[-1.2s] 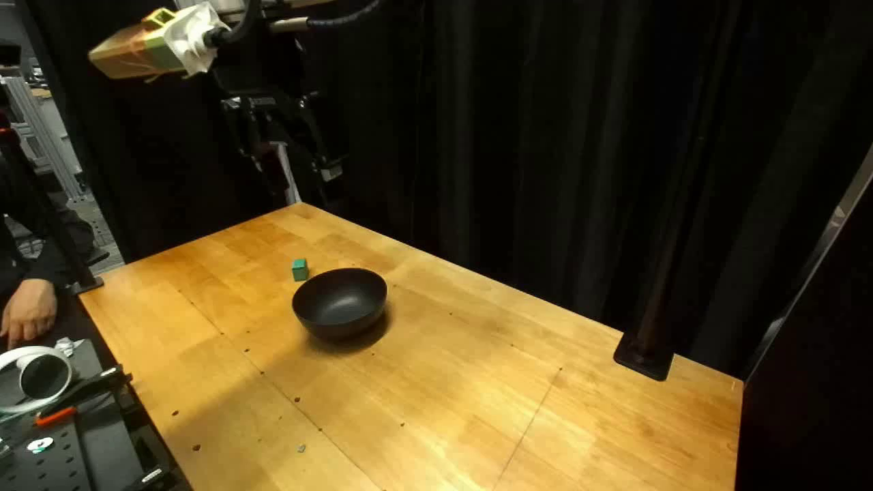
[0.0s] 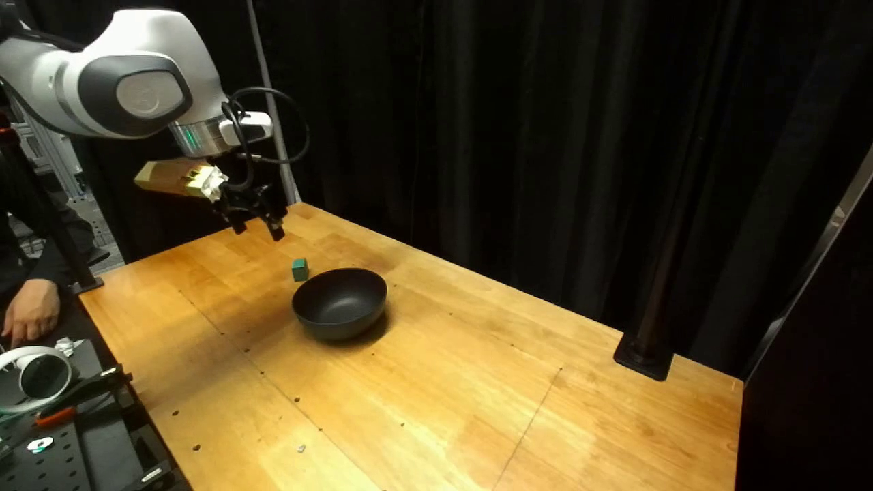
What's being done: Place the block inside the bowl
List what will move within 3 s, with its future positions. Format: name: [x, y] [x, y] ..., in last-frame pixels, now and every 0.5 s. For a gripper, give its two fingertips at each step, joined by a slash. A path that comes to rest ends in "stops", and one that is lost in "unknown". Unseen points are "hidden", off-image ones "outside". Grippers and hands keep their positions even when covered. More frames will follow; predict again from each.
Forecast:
green block: [300, 270] [300, 270] [300, 270] [300, 270] [323, 255] [355, 258] [338, 306]
gripper: [280, 238]/[244, 233] [296, 256]/[262, 249] [310, 266]/[276, 262] [314, 272]/[295, 271] [329, 260]/[317, 261] [367, 252]/[354, 255] [347, 236]/[312, 237]

